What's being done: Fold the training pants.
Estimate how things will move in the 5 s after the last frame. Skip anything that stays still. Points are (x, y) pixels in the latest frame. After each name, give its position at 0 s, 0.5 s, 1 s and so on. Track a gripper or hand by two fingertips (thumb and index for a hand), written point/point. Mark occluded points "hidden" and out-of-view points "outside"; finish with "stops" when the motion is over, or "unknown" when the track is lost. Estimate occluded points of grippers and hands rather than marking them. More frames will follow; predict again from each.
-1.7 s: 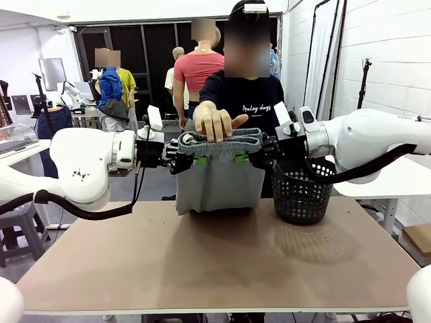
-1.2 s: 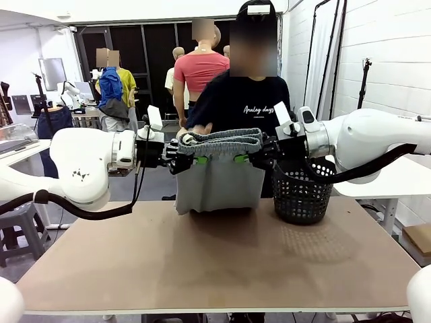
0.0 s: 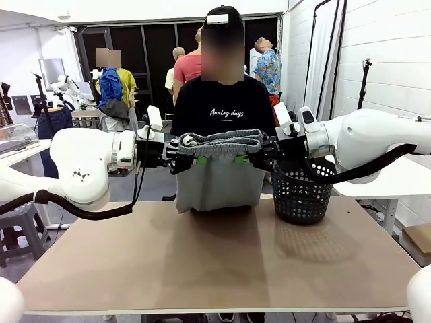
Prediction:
grey training pants: (220, 172) (220, 171) (220, 171) (220, 174) (220, 178) (220, 180) (220, 184) (220, 184) (220, 184) stops
hand on the left: outside outside outside outside (194, 136)/(191, 143) (196, 129)/(194, 138) (200, 141)/(198, 149) (210, 139)/(210, 146) (214, 135)/(216, 140) (211, 128)/(214, 133) (204, 121)/(209, 130)
hand on the right: outside outside outside outside (251, 132)/(250, 140) (248, 125)/(244, 133) (250, 136)/(247, 144) (252, 138)/(247, 146) (253, 137)/(247, 144) (255, 131)/(246, 137) (252, 124)/(243, 129)

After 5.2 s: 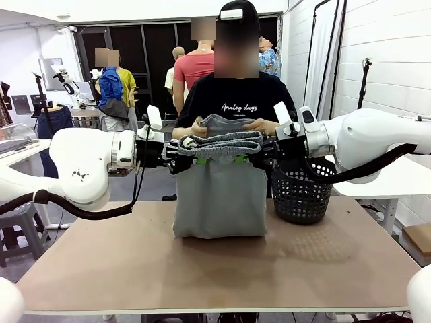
grey training pants: (220, 180) (220, 181) (219, 183) (219, 187) stops
hand on the left: (201, 118)/(207, 129) (200, 122)/(206, 127) (189, 122)/(193, 128) (184, 125)/(187, 133) (185, 126)/(188, 133) (198, 121)/(222, 122) (229, 134)/(234, 142) (226, 135)/(230, 140) (226, 135)/(229, 142) stops
hand on the right: (251, 121)/(242, 127) (249, 121)/(242, 128) (244, 122)/(245, 129) (239, 128)/(246, 141) (237, 127)/(244, 140) (235, 127)/(238, 142) (234, 131)/(237, 147) (238, 106)/(248, 115) outside outside outside

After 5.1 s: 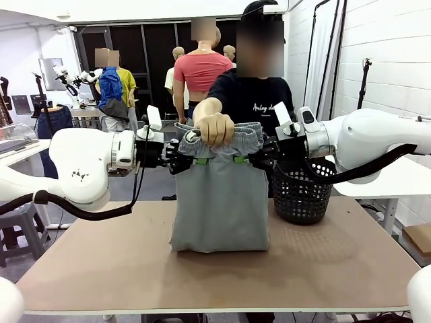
robot's left gripper: (207, 161)/(207, 160) (207, 161)/(207, 160) (207, 161)/(207, 160) (207, 165)/(205, 157) (204, 169)/(202, 153) (203, 171)/(200, 152) (200, 173)/(197, 154) (195, 169)/(192, 151) (194, 169)/(190, 151) (190, 167)/(183, 149) (190, 165)/(183, 147)
robot's right gripper: (235, 158)/(235, 160) (235, 158)/(235, 160) (235, 158)/(235, 160) (236, 154)/(238, 164) (239, 148)/(242, 168) (240, 148)/(243, 169) (243, 153)/(247, 172) (251, 156)/(253, 174) (257, 152)/(257, 170) (259, 148)/(258, 166) (256, 148)/(255, 166)

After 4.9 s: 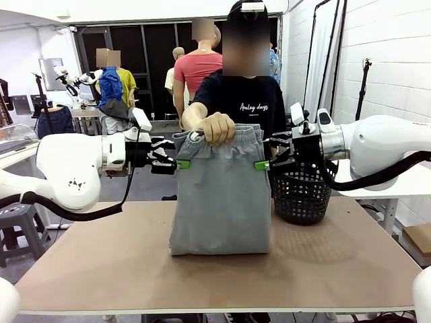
hand on the left: (227, 133)/(230, 139) (229, 133)/(231, 140) (230, 133)/(233, 140) (232, 133)/(234, 140) (230, 133)/(233, 140) (230, 133)/(233, 141) (230, 134)/(233, 141) (231, 134)/(234, 142) (231, 135)/(234, 143) (233, 133)/(244, 134) (235, 131)/(251, 128)
robot's left gripper: (190, 165)/(182, 148) (193, 170)/(187, 152) (193, 177)/(191, 159) (197, 177)/(195, 159) (205, 180)/(203, 162) (209, 176)/(205, 160) (210, 169)/(207, 162) (209, 166)/(209, 165) stops
robot's right gripper: (257, 147)/(256, 165) (252, 150)/(253, 168) (248, 156)/(251, 175) (247, 157)/(250, 175) (242, 156)/(243, 173) (239, 156)/(239, 171) (236, 159)/(236, 165) (236, 164)/(236, 165) stops

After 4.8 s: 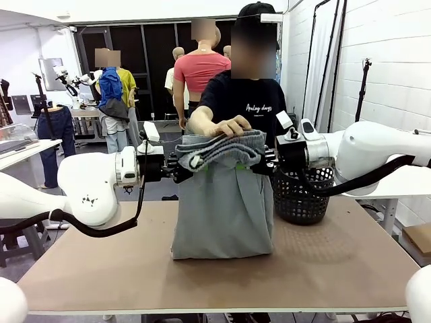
grey training pants: (223, 196) (223, 196) (224, 196) (224, 196) (224, 196) (223, 195) (220, 193) (218, 188) (216, 178) (215, 169) (213, 159)
black perforated plastic basket: (303, 190) (303, 190) (303, 190) (303, 190) (303, 190) (302, 183) (300, 167) (309, 153) (335, 141) (340, 145) (345, 150)
hand on the left: (235, 131)/(251, 128) outside outside outside outside outside outside outside outside outside (265, 206)/(262, 215)
hand on the right: outside outside outside outside outside (286, 147)/(292, 152) (289, 135)/(295, 140) (302, 129)/(308, 134) (328, 131)/(335, 137) outside outside
robot's left gripper: (209, 167)/(209, 166) (209, 167)/(209, 166) (209, 167)/(209, 166) (209, 167)/(209, 166) (209, 167)/(209, 166) (209, 167)/(209, 166) (205, 163)/(205, 162) (204, 149)/(203, 147) (205, 134)/(204, 133) (206, 120)/(206, 119) (208, 105)/(207, 103)
robot's right gripper: (236, 164)/(236, 166) (236, 164)/(236, 166) (236, 164)/(236, 166) (236, 164)/(236, 166) (236, 164)/(236, 166) (236, 164)/(236, 166) (235, 163)/(235, 164) (230, 150)/(230, 151) (228, 135)/(228, 137) (227, 123)/(227, 124) (224, 110)/(223, 112)

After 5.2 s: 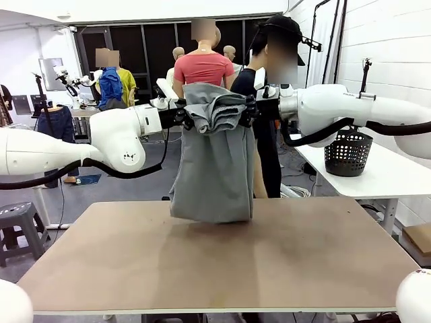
grey training pants: (213, 155) (215, 177) (217, 194) (219, 208) (219, 216) (219, 221) (220, 226) (219, 228) (219, 230) stops
robot's left gripper: (208, 111)/(207, 110) (209, 136)/(208, 135) (209, 162)/(209, 161) (208, 188)/(208, 187) (209, 192)/(208, 191) (209, 203)/(208, 202) (207, 218)/(207, 218) (203, 221)/(203, 221) (199, 223)/(198, 224) stops
robot's right gripper: (224, 116)/(224, 117) (228, 141)/(227, 142) (232, 167)/(232, 168) (235, 194)/(235, 195) (235, 198)/(235, 199) (236, 205)/(236, 206) (238, 221)/(238, 221) (237, 223)/(237, 223) (231, 221)/(231, 220) stops

